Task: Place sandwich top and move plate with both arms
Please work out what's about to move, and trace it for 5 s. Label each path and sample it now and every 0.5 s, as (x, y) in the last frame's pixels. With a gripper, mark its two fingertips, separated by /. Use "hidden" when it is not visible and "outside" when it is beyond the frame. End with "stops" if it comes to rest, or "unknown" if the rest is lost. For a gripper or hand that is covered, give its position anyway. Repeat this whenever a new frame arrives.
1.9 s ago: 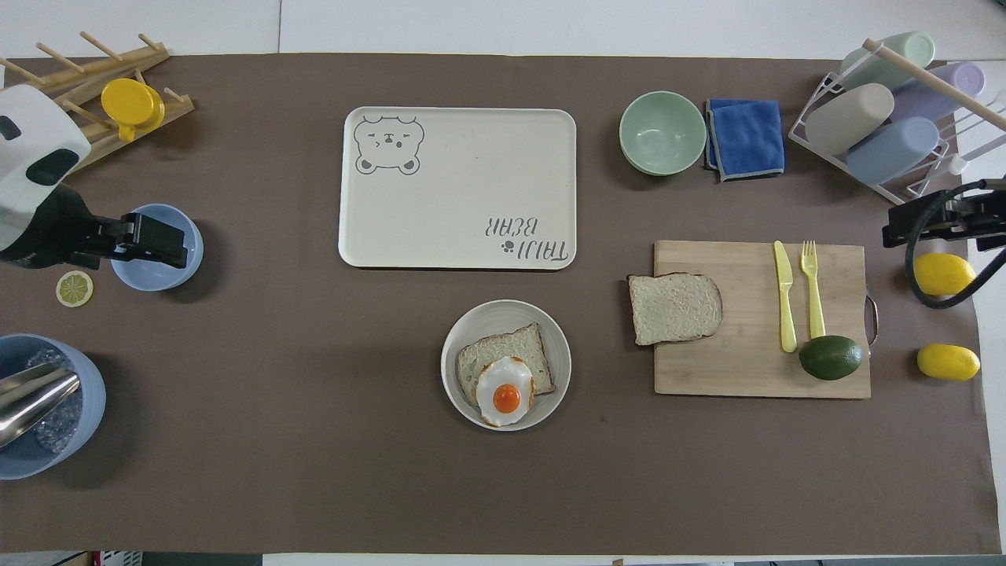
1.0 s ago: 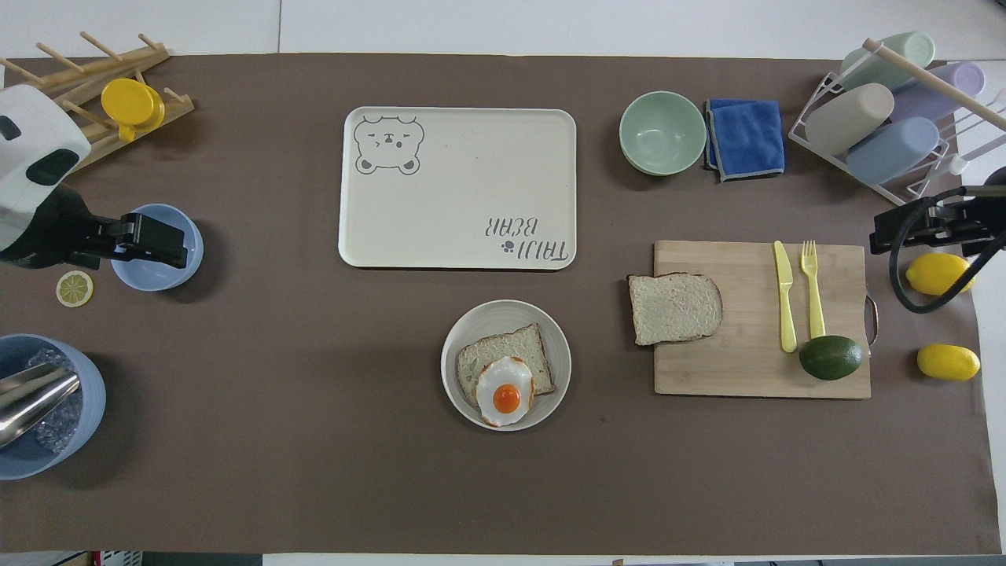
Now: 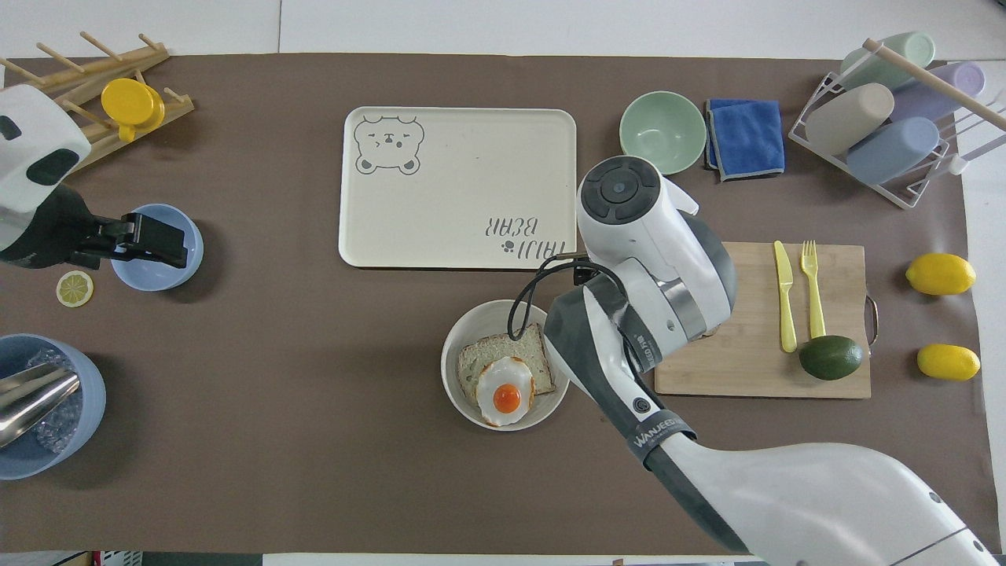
plain bread slice: hidden (674, 308) (674, 308) (674, 308) (674, 308) (674, 308) (675, 308) (678, 307) (654, 314) (571, 337) (511, 358)
robot's right gripper: (660, 278)/(601, 281) (653, 292)/(610, 298) (651, 298)/(616, 304) (658, 303)/(623, 310) (661, 313)/(626, 320) (663, 318)/(629, 325) (666, 322)/(630, 329) (658, 324)/(644, 327) (626, 335)/(620, 337) (539, 367)/(534, 369) (499, 381)/(494, 382)

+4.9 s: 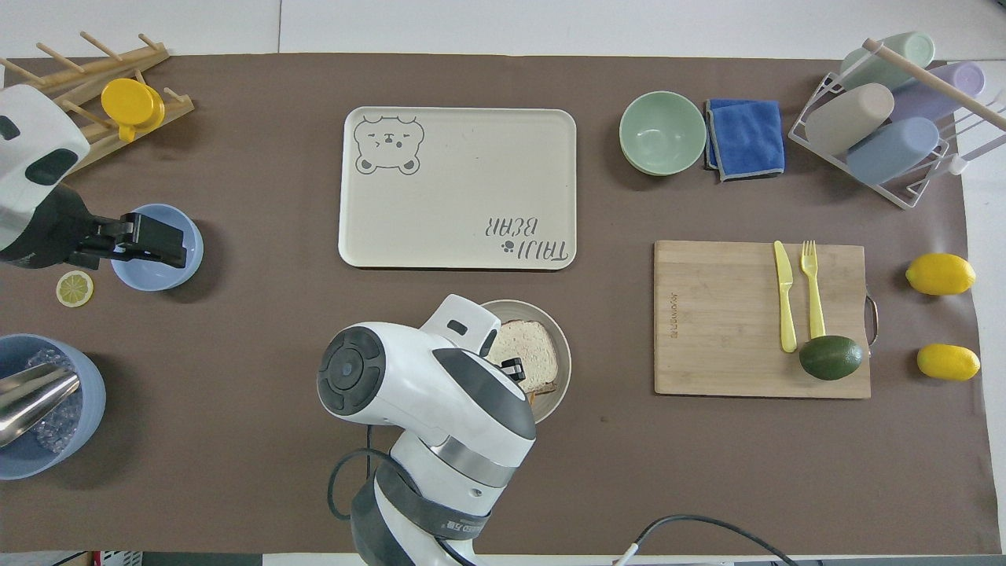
robot's left gripper: (176, 255)/(93, 258) (158, 253)/(75, 258) (155, 253)/(72, 258) (185, 276)/(105, 279) (340, 350)/(272, 346) (441, 363)/(382, 363) (460, 372)/(406, 373) (454, 374)/(423, 375) (462, 376)/(437, 377) (454, 372)/(452, 372) (452, 370)/(450, 370)
robot's right gripper: (501, 381)/(496, 383) (496, 382)/(483, 385) (533, 353)/(469, 361) (737, 262)/(657, 258) (929, 268)/(840, 261) (952, 263)/(863, 256) (968, 267)/(878, 261) (987, 264)/(901, 256) (991, 255)/(905, 254) stops

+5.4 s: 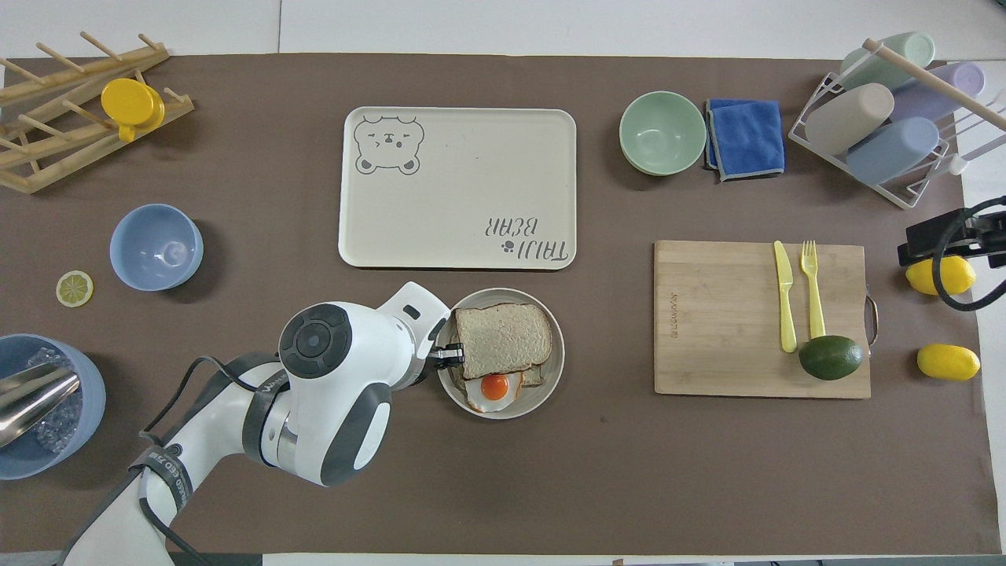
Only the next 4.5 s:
plain bread slice: (503, 338) (489, 294) (463, 210) (449, 154) (451, 155) (454, 162) stops
round white plate: (500, 354) (486, 311) (464, 228) (450, 170) (452, 172) (453, 179) stops
bread slice with egg topping: (497, 355) (483, 314) (461, 231) (449, 174) (450, 174) (452, 181) stops
fried egg: (494, 379) (480, 338) (458, 256) (447, 198) stops
robot's left gripper: (435, 352)/(432, 352) (422, 324)/(419, 325) (383, 235)/(380, 236) (390, 181)/(388, 182) (393, 184)/(391, 185) (399, 185)/(383, 192) (364, 156)/(309, 171) (268, 161)/(197, 172) (195, 229)/(108, 242) (219, 270)/(134, 279)

